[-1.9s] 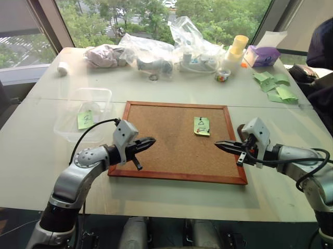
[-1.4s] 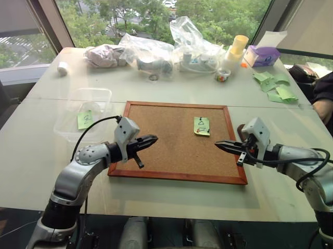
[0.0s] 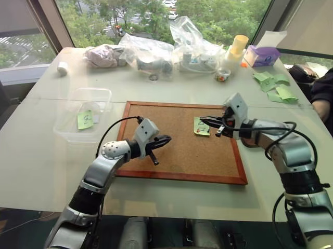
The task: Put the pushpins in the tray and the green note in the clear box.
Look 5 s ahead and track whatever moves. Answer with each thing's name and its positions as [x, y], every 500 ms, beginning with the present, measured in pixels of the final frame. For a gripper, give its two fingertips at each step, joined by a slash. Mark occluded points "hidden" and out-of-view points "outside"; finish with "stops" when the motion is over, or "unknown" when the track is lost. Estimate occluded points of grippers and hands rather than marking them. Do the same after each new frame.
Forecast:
dark pushpin: [201, 118] [201, 118] [201, 118] [207, 110] [219, 106] [236, 116] [254, 126] hidden hidden [259, 128] [259, 128]
dark pushpin: [208, 131] [208, 131] hidden hidden [208, 131] [208, 131] [208, 131] [208, 131] [208, 131] [212, 131] [228, 132]
right gripper: [200, 119]/[201, 117] [191, 120]/[203, 110] [190, 123]/[203, 114] [201, 112]/[207, 107] [215, 106]/[218, 104] [225, 116]/[235, 112] [235, 126]/[251, 121] [224, 126]/[238, 121] [211, 129]/[219, 125] [208, 130]/[211, 129] [226, 131]/[228, 130]

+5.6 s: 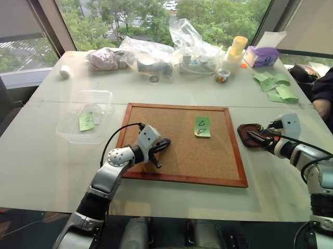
green note with drawn shapes: [201, 126] [201, 126] [201, 126] [201, 126] [203, 126] [206, 116] [201, 121] [194, 126] [193, 128] [187, 124] [182, 120]
left gripper: [171, 141]/[170, 140] [171, 141]/[169, 140] [171, 141]/[169, 140] [170, 141]/[169, 140] [170, 141]/[169, 140] [170, 141]/[169, 140] [169, 122]/[159, 114] [188, 108]/[176, 108] [192, 127]/[185, 124] [186, 123]/[184, 122] [180, 119]/[179, 117]
right gripper: [247, 133]/[249, 131] [235, 130]/[246, 125] [207, 125]/[222, 118] [195, 131]/[201, 128] [194, 132]/[196, 130] [195, 122]/[197, 120] [189, 127]/[191, 125] [184, 135]/[185, 134] [181, 137]/[183, 135] [203, 136]/[205, 134] [231, 135]/[233, 133]

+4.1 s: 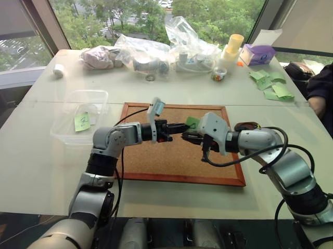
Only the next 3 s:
green note with drawn shapes: [191, 127] [186, 123] [181, 120] [175, 117] [154, 102] [97, 85] [92, 118]
left gripper: [190, 127]/[188, 125] [185, 122]/[183, 121] [179, 118]/[178, 116] [173, 115]/[171, 113] [151, 101]/[150, 99] [93, 85]/[87, 83] [86, 115]/[66, 106]
right gripper: [181, 136]/[183, 135] [209, 135]/[210, 134] [236, 134]/[238, 133] [247, 133]/[255, 130] [226, 127]/[244, 118] [200, 127]/[213, 113] [200, 129]/[213, 115]

